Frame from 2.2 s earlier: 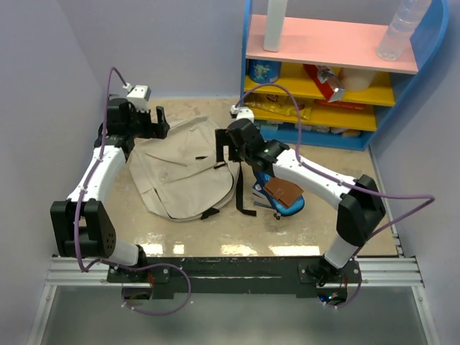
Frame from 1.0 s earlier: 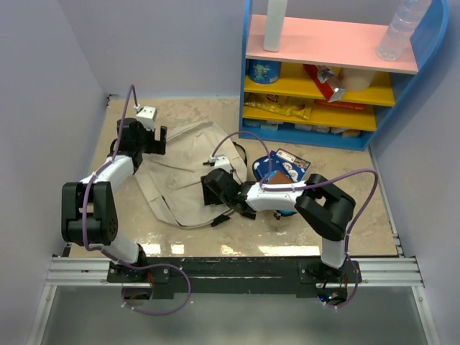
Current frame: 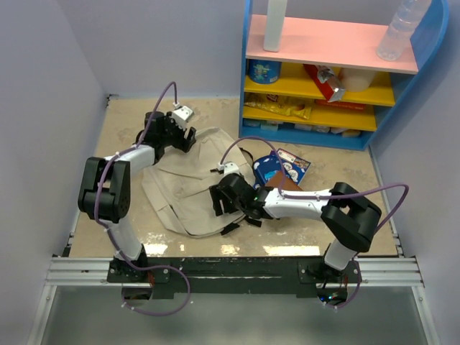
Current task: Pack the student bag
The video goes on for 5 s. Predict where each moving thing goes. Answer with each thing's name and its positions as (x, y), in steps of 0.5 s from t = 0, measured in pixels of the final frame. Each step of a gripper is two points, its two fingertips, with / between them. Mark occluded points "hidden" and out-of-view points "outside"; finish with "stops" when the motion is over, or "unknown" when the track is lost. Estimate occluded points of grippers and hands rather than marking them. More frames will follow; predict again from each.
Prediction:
beige canvas backpack: (198, 183) (195, 186) (193, 189) (193, 189) (193, 189) (193, 189) (193, 189) (193, 189) (193, 189) (187, 191) (177, 195)
robot's left gripper: (180, 129)/(195, 140) (183, 141)/(184, 142) (178, 143)/(179, 144) (178, 144)/(179, 145) (178, 144)/(179, 145) (178, 145)/(179, 145) (177, 145)/(179, 146) (177, 145)/(179, 146) (177, 145)/(179, 146) (176, 146)/(177, 146) (173, 149)/(174, 149)
robot's right gripper: (214, 206)/(231, 200) (202, 167)/(220, 158) (201, 177)/(213, 166) (201, 179)/(210, 169) (207, 173)/(208, 172) (204, 170)/(204, 170) (204, 169)/(212, 162) (204, 174)/(213, 166) (205, 172)/(211, 166) (207, 169)/(207, 169) (185, 185)/(185, 185)

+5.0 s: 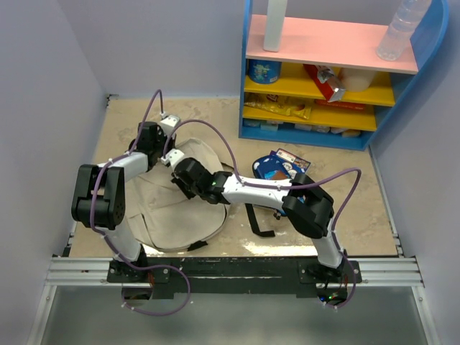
beige canvas backpack: (176, 196) (175, 196) (175, 196) (173, 194) (172, 191) (170, 189) (173, 184) (176, 189) stops
robot's left gripper: (173, 149)/(174, 150) (157, 137)/(176, 144) (165, 154)/(178, 166) (185, 168)/(192, 185) (173, 149)/(183, 162) (165, 140)/(178, 153) (150, 164)/(162, 177) (158, 166)/(165, 182) (155, 136)/(165, 149) (149, 123)/(164, 136) (145, 131)/(160, 144)
robot's right gripper: (184, 186)/(184, 186) (186, 189)/(194, 182) (197, 165)/(212, 161) (219, 192)/(232, 191) (203, 209)/(213, 206) (200, 223)/(203, 222) (223, 179)/(226, 179) (219, 172)/(229, 169) (185, 175)/(192, 164) (177, 170)/(182, 159) (176, 171)/(180, 159)

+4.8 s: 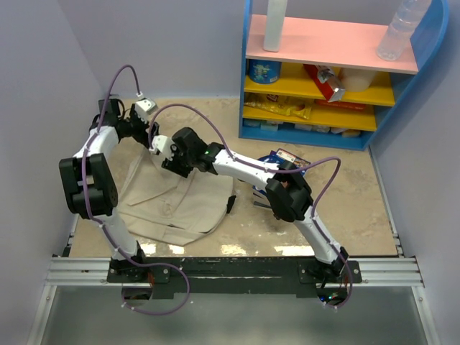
beige canvas backpack: (177, 192) (177, 192) (177, 192) (179, 197) (172, 201) (176, 201) (185, 201) (185, 201) (186, 202) (188, 206) (183, 197)
robot's left gripper: (148, 126)/(162, 140) (146, 137)/(159, 148) (154, 149)/(155, 150) (158, 152)/(159, 152) (159, 153)/(160, 153) (154, 149)/(164, 151) (170, 109)/(180, 127) (193, 137)/(195, 152) (193, 145)/(193, 156) (194, 154)/(194, 155) (181, 141)/(181, 142)
robot's right gripper: (177, 170)/(181, 158) (178, 177)/(182, 165) (180, 171)/(180, 170) (180, 176)/(180, 176) (170, 192)/(170, 192) (187, 185)/(187, 185) (194, 184)/(194, 184) (194, 186)/(194, 186) (194, 187)/(194, 187) (192, 186)/(192, 186) (181, 197)/(181, 197)

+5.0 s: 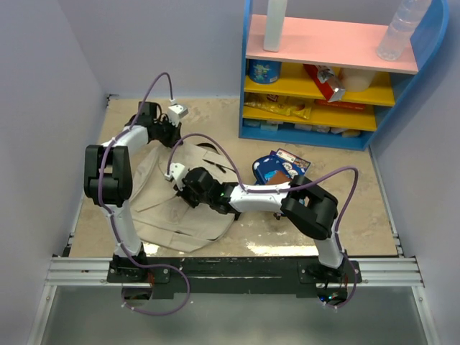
beige canvas backpack: (183, 197) (182, 198) (185, 199) (179, 198) (173, 194) (179, 191) (177, 190) stops
robot's left gripper: (181, 141)/(181, 142) (182, 143)/(183, 143) (187, 141)/(187, 142) (189, 140)/(190, 141) (189, 141)/(190, 142) (188, 134)/(189, 135) (186, 130)/(187, 130) (183, 133)/(186, 134) (174, 138)/(188, 148) (176, 165)/(187, 176) (173, 170)/(184, 181)
robot's right gripper: (181, 197)/(181, 197) (181, 195)/(181, 195) (176, 187)/(176, 187) (166, 209)/(166, 209) (148, 205)/(148, 205) (174, 216)/(181, 206) (173, 180)/(184, 176) (190, 192)/(198, 189) stops

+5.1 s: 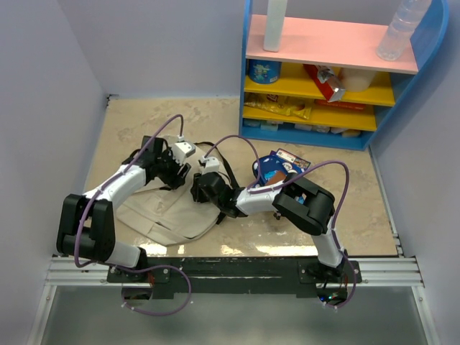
robot's left gripper: (173, 171)/(184, 182) (172, 169)/(177, 174) (175, 172)/(183, 180) (175, 174)/(183, 182) (174, 175)/(175, 175) (173, 164)/(174, 165) (168, 161)/(169, 161) (170, 157)/(170, 157) (174, 159)/(175, 160) stops
robot's right gripper: (192, 191)/(197, 190) (193, 191)/(197, 190) (194, 191)/(197, 190) (194, 191)/(197, 190) (196, 191)/(197, 191) (198, 192)/(198, 192) (203, 193)/(203, 193) (215, 194)/(217, 194) (226, 170)/(248, 168) (281, 173)/(307, 179) (291, 178)/(314, 187)

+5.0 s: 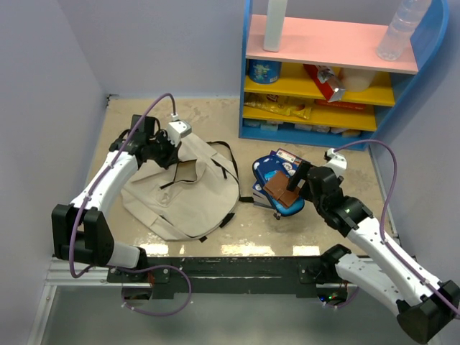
brown leather wallet: (283, 190) (283, 190) (280, 187) (268, 182) (237, 181) (205, 179) (196, 173) (194, 172) stops
robot's left gripper: (177, 160)/(178, 160) (177, 159)/(178, 160) (177, 159)/(178, 160) (178, 160)/(179, 160) (178, 160)/(179, 160) (178, 159)/(179, 160) (179, 160)/(179, 161) (181, 161)/(182, 162) (186, 165)/(187, 165) stops
robot's right gripper: (291, 179)/(313, 187) (285, 181)/(303, 188) (291, 185)/(293, 186) (285, 177)/(286, 177) (248, 176)/(248, 176) (215, 171)/(215, 171) (208, 166)/(208, 166) (197, 163)/(197, 163) (184, 165)/(190, 166) (197, 163)/(197, 163) (177, 209)/(187, 199)

